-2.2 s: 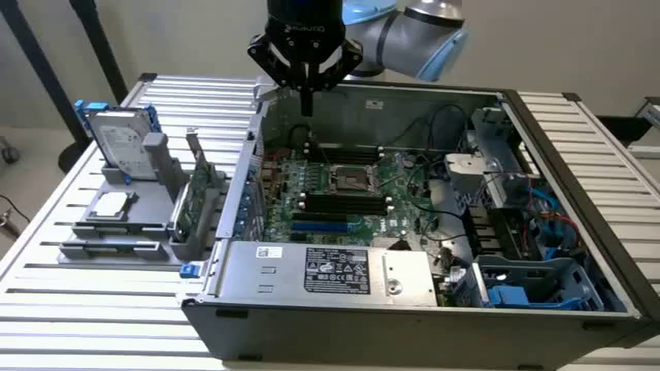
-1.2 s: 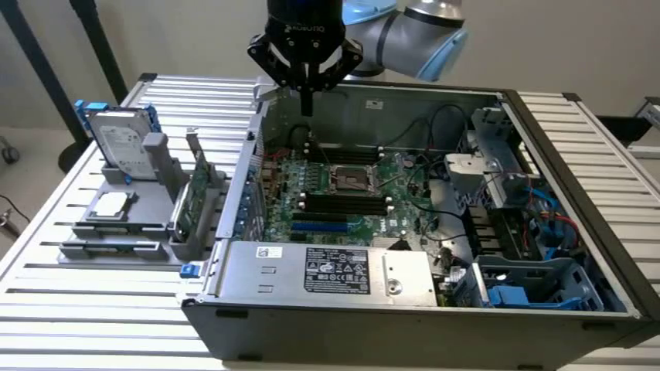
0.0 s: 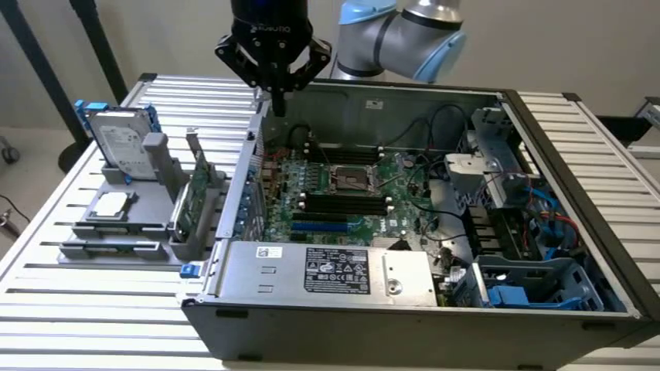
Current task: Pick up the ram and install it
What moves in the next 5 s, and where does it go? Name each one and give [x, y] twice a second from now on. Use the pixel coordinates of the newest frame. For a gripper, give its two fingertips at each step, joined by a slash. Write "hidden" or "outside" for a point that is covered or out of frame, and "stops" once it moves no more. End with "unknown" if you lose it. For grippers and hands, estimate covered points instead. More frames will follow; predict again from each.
gripper: [279, 112]/[279, 112] [261, 113]/[261, 113] [244, 114]/[243, 114] [226, 115]/[225, 115] [208, 116]/[208, 116] [191, 117]/[190, 117] [173, 118]/[172, 118] [155, 119]/[155, 119] [138, 120]/[137, 120] [121, 123]/[120, 123] [104, 125]/[103, 125]

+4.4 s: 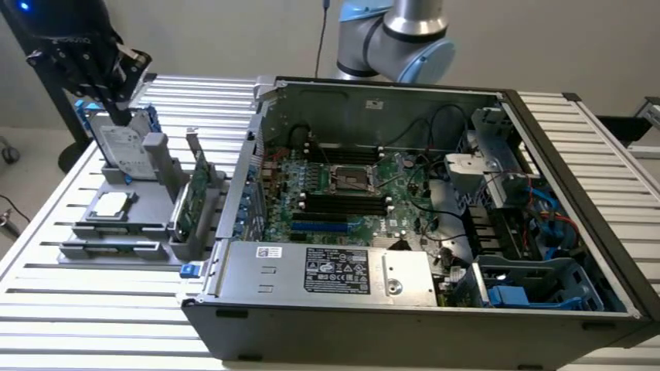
gripper: [124, 122]/[123, 122] [107, 125]/[107, 125] [91, 127]/[90, 127] [82, 134]/[82, 134] [78, 140]/[77, 140] [76, 142]/[76, 142] [76, 145]/[76, 145] [77, 148]/[77, 148] [77, 153]/[77, 153] [76, 161]/[75, 161] [73, 169]/[72, 169]

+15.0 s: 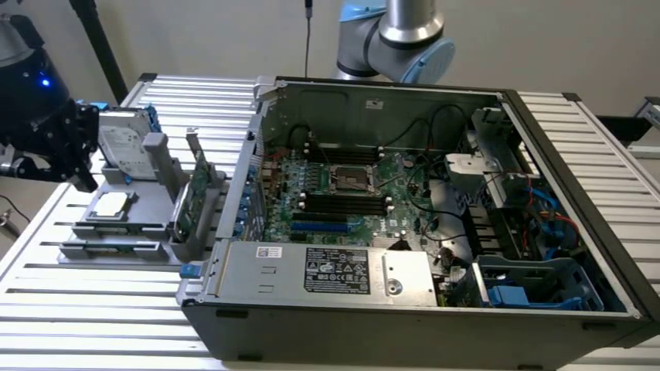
gripper: [87, 190]/[87, 190] [85, 193]/[85, 193] [77, 195]/[77, 196] [77, 198]/[77, 199] [77, 200]/[77, 200] [78, 201]/[77, 201] [78, 201]/[77, 201] [78, 201]/[78, 201] [76, 202]/[76, 202] [70, 205]/[70, 205] [69, 205]/[69, 206]

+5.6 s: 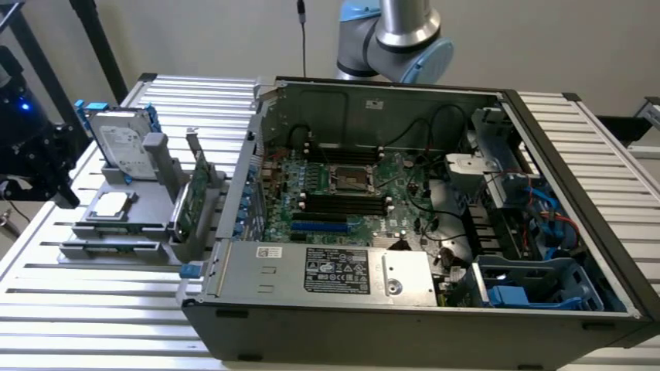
gripper: [69, 206]/[69, 207] [73, 208]/[73, 208] [77, 211]/[77, 211] [82, 214]/[82, 214] [89, 215]/[87, 219] [97, 213]/[88, 229] [102, 215]/[93, 235] [106, 220]/[97, 239] [109, 224]/[101, 243] [112, 227]/[103, 246] [114, 231]/[106, 250]

